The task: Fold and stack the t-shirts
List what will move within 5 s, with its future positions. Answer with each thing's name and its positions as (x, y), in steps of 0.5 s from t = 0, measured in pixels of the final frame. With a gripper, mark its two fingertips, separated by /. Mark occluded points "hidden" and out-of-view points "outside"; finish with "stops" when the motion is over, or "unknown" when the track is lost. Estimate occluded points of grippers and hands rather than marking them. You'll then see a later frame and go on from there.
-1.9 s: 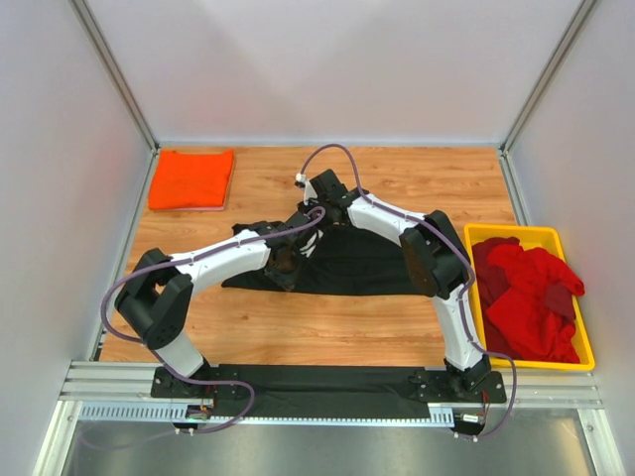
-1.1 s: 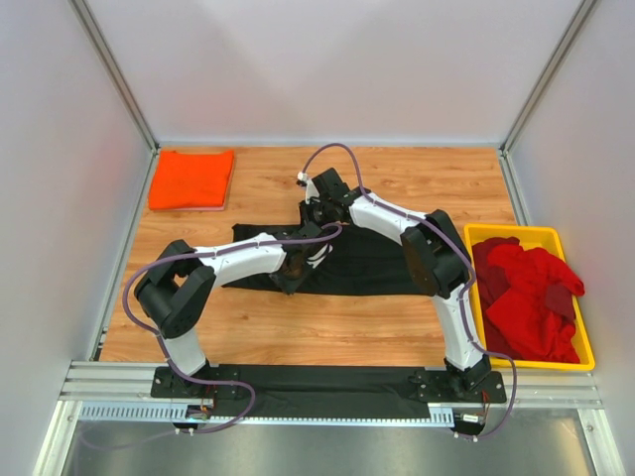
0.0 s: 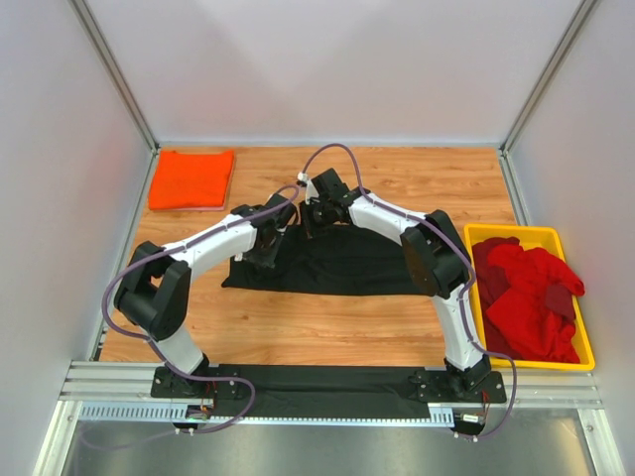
black t-shirt: (343, 260) (343, 260) (343, 260) (343, 260) (343, 260) (344, 259) (347, 255) (349, 252) (355, 243) (359, 239) (360, 239)
robot's left gripper: (259, 266)/(259, 266) (258, 266)/(258, 266) (253, 267)/(253, 267) (242, 254)/(249, 253) (263, 275)/(268, 275) (255, 272)/(262, 272) (243, 263)/(251, 262) (247, 252)/(253, 251) (276, 198)/(282, 198) (265, 186)/(272, 183) (258, 222)/(265, 220)
robot's right gripper: (300, 241)/(300, 241) (305, 248)/(306, 248) (304, 249)/(307, 248) (304, 249)/(305, 248) (297, 248)/(298, 248) (304, 253)/(305, 253) (316, 234)/(318, 234) (344, 225)/(346, 225) (374, 226)/(376, 226) (402, 271)/(404, 271) (405, 280)/(408, 281)

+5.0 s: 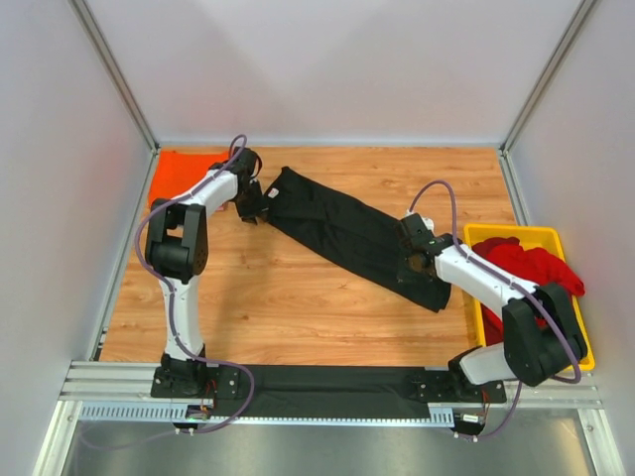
black t-shirt: (360, 239) (356, 235) (353, 229) (345, 242) (339, 257) (339, 257) (339, 257) (337, 258) (323, 263) (313, 267) (313, 267)
robot's left gripper: (258, 222)/(265, 220) (262, 201)/(264, 201) (270, 191)/(275, 189) (257, 221)/(265, 218) (278, 284)/(288, 281) (303, 318)/(314, 316) (316, 322)/(327, 321) (323, 321)/(323, 321) (281, 325)/(281, 325) (264, 329)/(277, 328) (269, 342)/(270, 342)
robot's right gripper: (405, 280)/(408, 281) (407, 285)/(411, 285) (407, 282)/(410, 282) (375, 309)/(378, 309) (354, 319)/(362, 318) (383, 296)/(392, 297) (384, 299)/(393, 300) (384, 302)/(394, 302) (366, 325)/(376, 324) (346, 336)/(356, 336) (351, 347)/(351, 347)

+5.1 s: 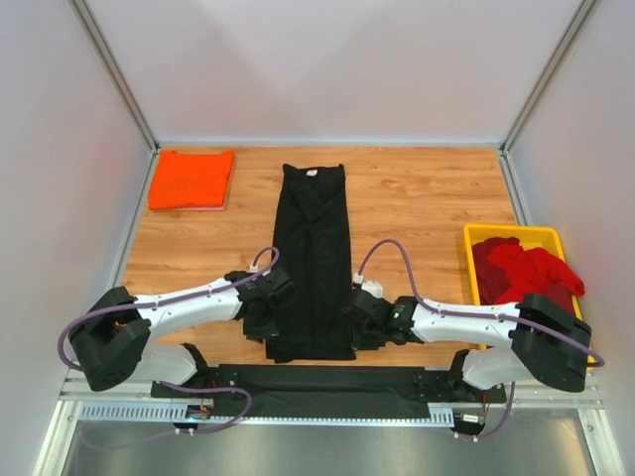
robot's left gripper: (264, 340)/(269, 340) (278, 337)/(286, 337) (284, 337)/(292, 336) (313, 345)/(322, 346) (313, 347)/(313, 347) (308, 349)/(313, 349) (282, 336)/(294, 335) (262, 359)/(276, 356) (270, 357)/(270, 357) (273, 354)/(273, 354) (274, 337)/(274, 337)

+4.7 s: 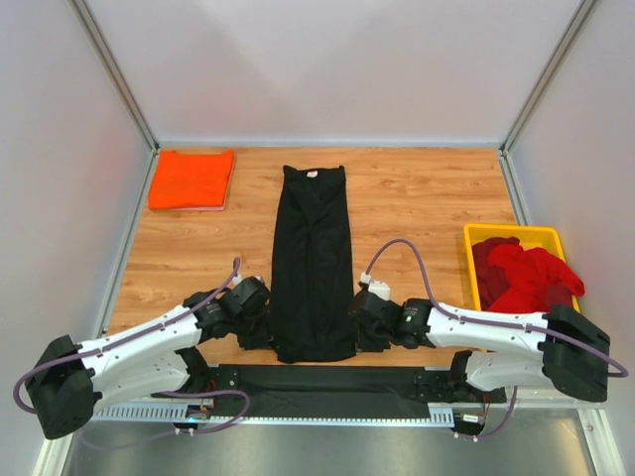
black t-shirt: (313, 267) (313, 253) (313, 240) (313, 229) (312, 224) (311, 218) stops
robot's left gripper: (274, 346)/(274, 346) (272, 321)/(272, 321) (280, 259)/(280, 259) (276, 230)/(276, 230) (276, 225)/(276, 225) (279, 211)/(279, 211) (277, 209)/(277, 209) (264, 206)/(268, 204) (277, 206)/(280, 205) (281, 195)/(285, 194) (260, 240)/(266, 238)
robot's right gripper: (354, 349)/(354, 349) (353, 321)/(353, 321) (353, 265)/(353, 265) (349, 228)/(349, 228) (349, 224)/(349, 224) (346, 215)/(346, 215) (348, 206)/(348, 206) (354, 200)/(360, 200) (347, 206)/(350, 206) (353, 208)/(358, 208) (354, 235)/(362, 235)

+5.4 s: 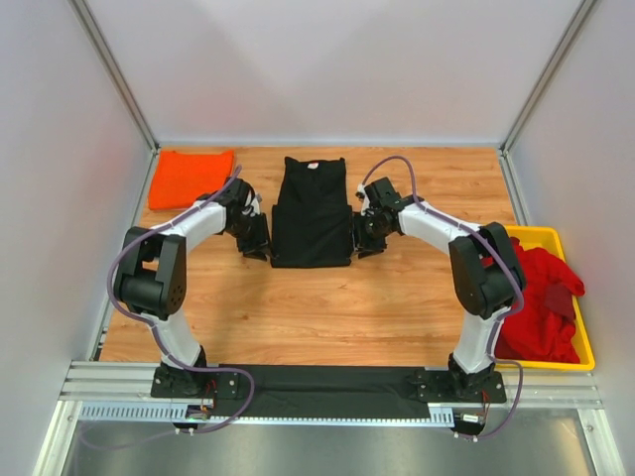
black t-shirt: (312, 215) (313, 216) (314, 235) (316, 247) stops
robot's left gripper: (267, 259)/(275, 256) (275, 261)/(277, 260) (276, 274)/(276, 274) (261, 267)/(270, 264) (268, 196)/(275, 193) (274, 195)/(281, 192) (281, 189)/(281, 189) (282, 184)/(282, 184) (269, 185)/(278, 181) (269, 225)/(280, 222) (265, 295)/(278, 291)
robot's right gripper: (349, 255)/(358, 256) (350, 263)/(351, 263) (355, 272)/(355, 272) (365, 295)/(365, 295) (376, 292)/(380, 292) (329, 270)/(331, 269) (304, 286)/(305, 286) (301, 289)/(302, 288) (302, 289)/(304, 288) (330, 267)/(342, 266) (362, 292)/(373, 293)

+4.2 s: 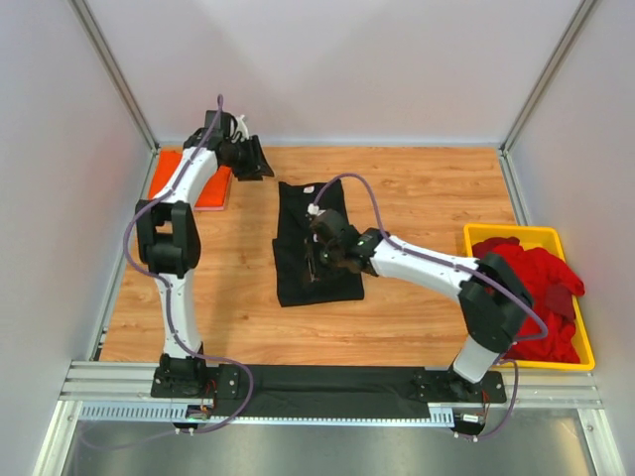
black t-shirt: (316, 247) (316, 247) (316, 247) (316, 247) (316, 248) (317, 250) (318, 248) (318, 239) (317, 232) (317, 223) (317, 220)
robot's left gripper: (264, 179)/(274, 175) (265, 280)/(278, 276) (268, 302)/(280, 296) (280, 301)/(286, 298) (281, 301)/(281, 301) (276, 301)/(276, 301) (275, 284)/(275, 284) (277, 257)/(277, 257) (276, 217)/(276, 217) (285, 193)/(285, 193) (269, 175)/(273, 171)
robot's right gripper: (306, 278)/(311, 277) (355, 283)/(367, 284) (360, 295)/(370, 296) (358, 296)/(364, 297) (364, 296)/(364, 296) (369, 298)/(369, 298) (372, 283)/(372, 283) (368, 248)/(368, 248) (364, 211)/(364, 211) (354, 193)/(354, 193) (362, 176)/(367, 177)

